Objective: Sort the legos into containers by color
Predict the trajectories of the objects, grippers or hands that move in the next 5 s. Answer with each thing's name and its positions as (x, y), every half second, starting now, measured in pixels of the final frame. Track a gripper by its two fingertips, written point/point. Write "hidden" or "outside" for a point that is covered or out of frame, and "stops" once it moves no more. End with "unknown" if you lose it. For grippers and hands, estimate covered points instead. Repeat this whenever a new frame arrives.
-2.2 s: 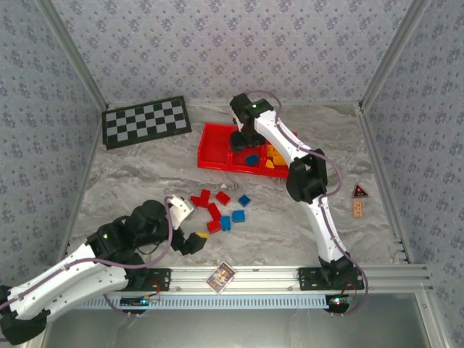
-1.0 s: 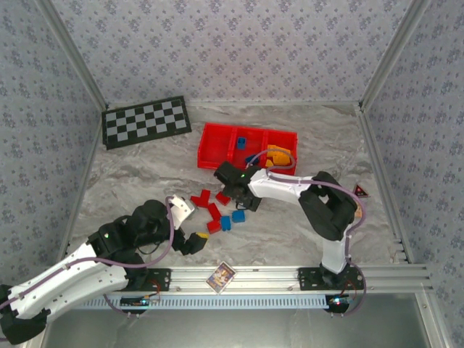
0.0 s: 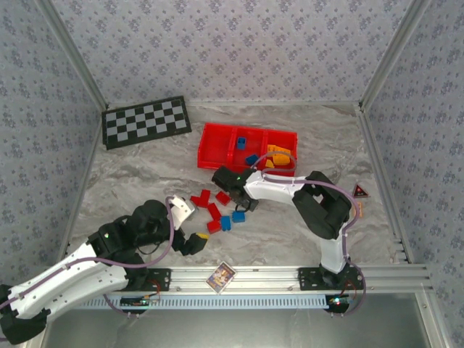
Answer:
square blue lego brick: (239, 216) (239, 216) (239, 216) (239, 216) (239, 216) (239, 216) (239, 216) (238, 216) (239, 214) (241, 209) (244, 190)
robot's right gripper: (244, 196)/(250, 200) (243, 148)/(250, 151) (238, 146)/(251, 148) (232, 138)/(256, 140) (239, 163)/(265, 166) (239, 207)/(264, 207) (229, 216)/(249, 216) (230, 216)/(245, 215) (234, 214)/(245, 214) (235, 214)/(248, 213) (240, 206)/(248, 206)

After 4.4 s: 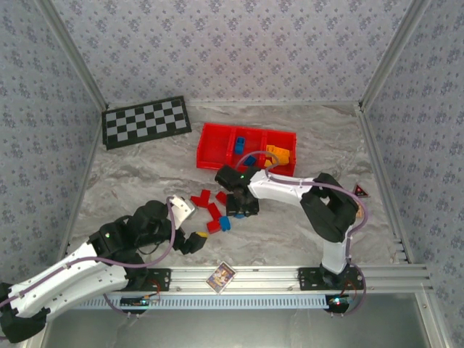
square blue lego brick: (240, 212) (243, 193) (245, 182) hidden (250, 144) stops
studded blue lego brick: (225, 223) (225, 223) (225, 223) (225, 223) (225, 223) (225, 223) (225, 223) (225, 223) (226, 224) (230, 222) (236, 220)
robot's right gripper: (234, 213)/(248, 213) (238, 209)/(248, 209) (244, 152)/(253, 153) (246, 138)/(253, 138) (243, 140)/(259, 139) (236, 147)/(261, 146) (225, 205)/(248, 199) (220, 216)/(240, 210) (218, 221)/(236, 214) (227, 219)/(243, 213) (232, 213)/(252, 207)

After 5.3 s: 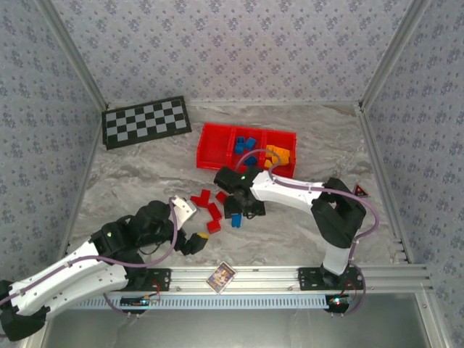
studded blue lego brick: (236, 220) (236, 220) (236, 220) (239, 196) (242, 166) (245, 154) (244, 158) stops
robot's left gripper: (189, 214)/(207, 235) (189, 215)/(207, 235) (189, 215)/(207, 235) (189, 215)/(207, 235) (189, 214)/(206, 235) (189, 214)/(206, 235) (189, 214)/(206, 235) (180, 208)/(202, 224) (162, 216)/(188, 212) (194, 222)/(221, 216) (199, 230)/(220, 227)
robot's right gripper: (233, 215)/(255, 213) (228, 216)/(248, 217) (232, 215)/(243, 215) (232, 213)/(239, 212) (232, 165)/(240, 164) (243, 146)/(250, 146) (236, 152)/(252, 151) (239, 147)/(265, 145) (295, 163)/(322, 167) (302, 168)/(327, 175) (301, 172)/(325, 180)

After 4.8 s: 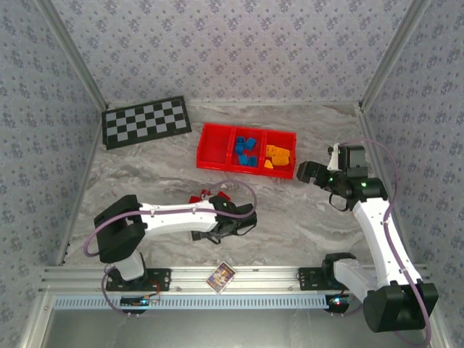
robot's left gripper: (198, 229)/(223, 225) (202, 232)/(221, 229) (207, 231)/(219, 229) (201, 219)/(212, 217) (194, 165)/(205, 164) (213, 147)/(223, 147) (207, 139)/(222, 137) (197, 151)/(218, 150) (193, 205)/(219, 199) (202, 210)/(224, 204) (204, 209)/(219, 205)
robot's right gripper: (302, 171)/(326, 179) (301, 172)/(325, 180) (300, 172)/(324, 181) (300, 173)/(324, 181) (301, 173)/(325, 181) (301, 173)/(325, 182) (301, 174)/(325, 182) (300, 175)/(324, 183) (296, 177)/(320, 185) (295, 184)/(318, 191) (294, 189)/(317, 196)

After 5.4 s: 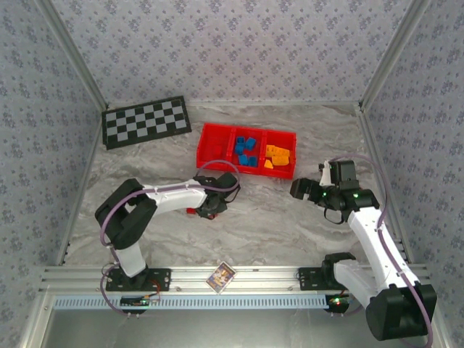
red lego brick: (212, 210) hidden hidden hidden hidden hidden (217, 141) (217, 141) (217, 141) (217, 141) hidden
robot's left gripper: (206, 209)/(214, 206) (209, 194)/(216, 192) (204, 150)/(211, 149) (208, 144)/(217, 143) (200, 147)/(218, 147) (209, 164)/(234, 170) (214, 191)/(235, 199) (216, 190)/(231, 194) (214, 191)/(223, 193) (214, 188)/(221, 188) (206, 168)/(211, 167)

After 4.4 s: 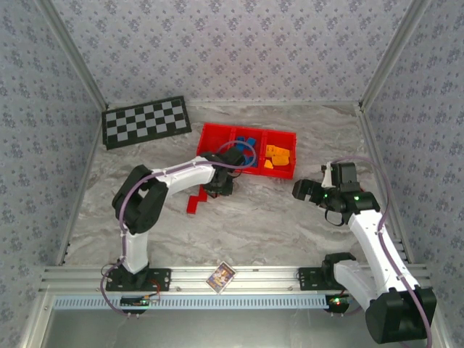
red lego brick: (218, 191) hidden hidden hidden hidden (215, 133) (215, 133) (215, 133) (215, 133) (215, 133) hidden
robot's left gripper: (215, 189)/(222, 190) (208, 173)/(214, 173) (206, 147)/(210, 146) (218, 135)/(222, 135) (209, 132)/(226, 130) (186, 153)/(211, 151) (190, 187)/(215, 188) (193, 188)/(214, 189) (196, 190)/(208, 190) (200, 184)/(207, 184) (206, 150)/(213, 149)

